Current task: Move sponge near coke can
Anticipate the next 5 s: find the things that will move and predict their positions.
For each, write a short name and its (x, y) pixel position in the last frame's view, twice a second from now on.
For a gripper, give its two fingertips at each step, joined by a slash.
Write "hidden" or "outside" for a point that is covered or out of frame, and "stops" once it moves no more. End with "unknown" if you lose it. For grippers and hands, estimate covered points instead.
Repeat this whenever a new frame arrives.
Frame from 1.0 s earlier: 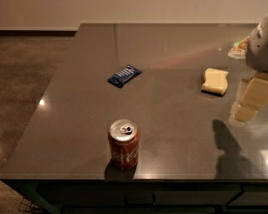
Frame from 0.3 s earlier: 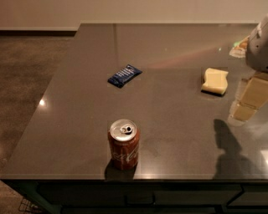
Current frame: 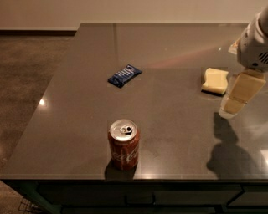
yellow sponge: (215, 82) (215, 82) (215, 82) (215, 82) (214, 82) (213, 82) (212, 82) (203, 81) (194, 79) (182, 80) (174, 83)
robot gripper: (225, 116)/(225, 101) (217, 105)/(220, 90) (215, 96)/(220, 82) (211, 93)/(217, 80) (208, 93)/(213, 81) (205, 93)/(209, 82) (202, 93)/(205, 84) (197, 93)/(200, 83) (192, 92)/(194, 83) (184, 94)/(184, 85) (178, 99)/(178, 88)

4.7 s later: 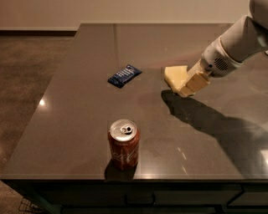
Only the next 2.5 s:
yellow sponge: (178, 81) (171, 85) (164, 91) (158, 101) (152, 113) (147, 121)
robot gripper: (181, 95)/(181, 85) (176, 100)/(176, 89) (172, 107)/(170, 96) (167, 118)/(165, 106) (162, 131)/(160, 118) (158, 139)/(156, 126)

